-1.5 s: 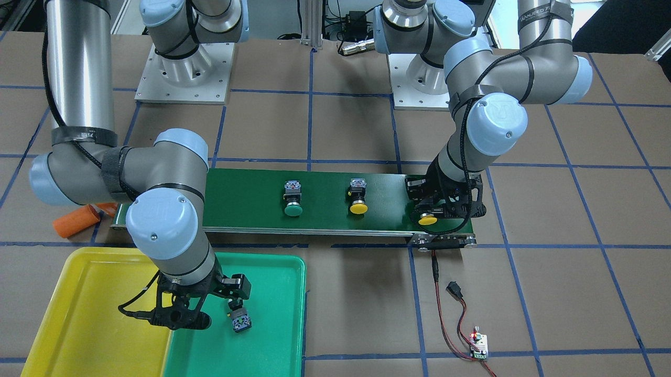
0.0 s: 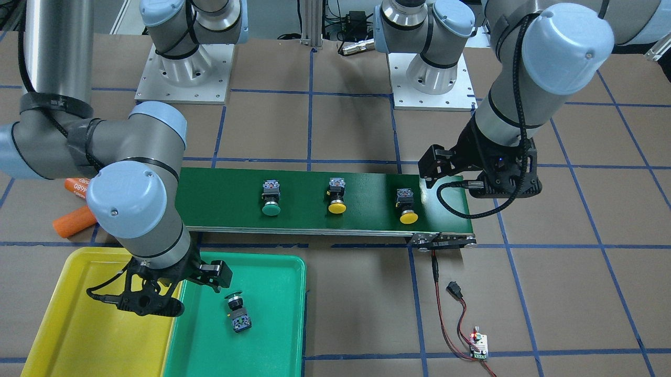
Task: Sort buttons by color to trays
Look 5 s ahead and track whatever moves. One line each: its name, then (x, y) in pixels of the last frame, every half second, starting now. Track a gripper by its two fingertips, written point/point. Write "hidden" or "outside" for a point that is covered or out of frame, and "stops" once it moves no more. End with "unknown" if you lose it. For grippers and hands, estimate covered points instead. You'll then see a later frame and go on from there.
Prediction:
green push button: (270, 197) (265, 197) (256, 197) (249, 197) (242, 198) (235, 198) (226, 201) (219, 223) (215, 259) (216, 283) (216, 308)
yellow push button: (337, 196) (330, 196) (322, 195) (315, 195) (308, 195) (301, 195) (294, 194) (287, 194) (279, 194) (272, 194) (265, 194)
yellow push button: (406, 206) (400, 206) (391, 205) (384, 205) (377, 205) (370, 205) (363, 205) (356, 204) (349, 204) (343, 204) (336, 204)
robot's left gripper: (475, 184)/(428, 184) (489, 167)/(437, 167) (495, 160)/(441, 160) (498, 156)/(444, 156) (501, 149)/(447, 150) (506, 141)/(450, 141) stops
robot's right gripper: (215, 288)/(168, 281) (203, 257)/(155, 249) (217, 233)/(173, 227) (232, 209)/(192, 204) (245, 191)/(207, 188) (248, 190)/(212, 186) (238, 191)/(217, 189) (230, 206)/(212, 204) (227, 264)/(208, 262) (216, 297)/(196, 296) (215, 291)/(175, 288)

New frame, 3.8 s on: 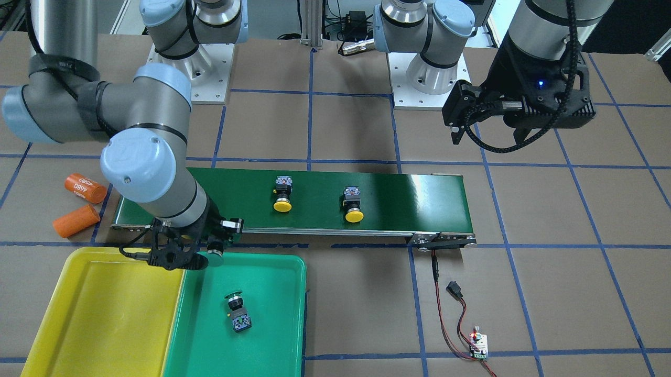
green push button: (215, 248) (215, 273) (216, 298) (216, 309) stops
yellow push button: (282, 194) (275, 194) (268, 194) (261, 194) (256, 193) (248, 193) (240, 193) (233, 194) (215, 205) (184, 230) (139, 275)
yellow push button: (352, 204) (345, 204) (338, 204) (332, 204) (326, 204) (318, 204) (310, 203) (303, 203) (295, 203) (287, 203) (280, 202)
robot's right gripper: (228, 236)/(209, 234) (220, 292)/(200, 290) (215, 299)/(184, 296) (214, 256)/(169, 251) (224, 191)/(181, 187) (245, 176)/(206, 174) (252, 181)/(215, 180) (244, 192)/(218, 191) (230, 198)/(213, 197) (191, 231)/(171, 229) (125, 274)/(104, 272)

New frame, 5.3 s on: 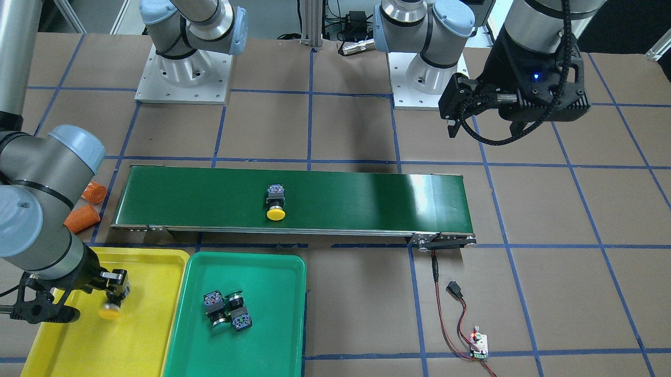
yellow push button: (276, 202) (268, 202) (261, 202) (254, 202) (247, 202) (240, 203) (231, 204) (193, 234) (154, 263) (131, 285) (139, 290)
robot's right gripper: (112, 288)/(89, 286) (124, 274)/(76, 270) (185, 198)/(137, 195) (239, 184)/(197, 183) (253, 191)/(214, 190) (253, 195)/(215, 194) (241, 195)/(221, 195) (217, 213)/(198, 212) (154, 257)/(134, 254) (146, 278)/(122, 275) (150, 266)/(104, 262)

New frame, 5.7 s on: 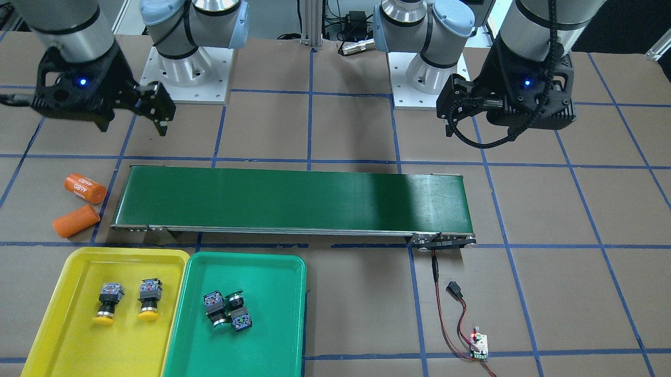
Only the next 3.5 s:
robot's right gripper: (162, 136)/(108, 131) (203, 84)/(151, 81) (211, 88)/(163, 86) (200, 94)/(152, 91) (185, 93)/(135, 87) stops

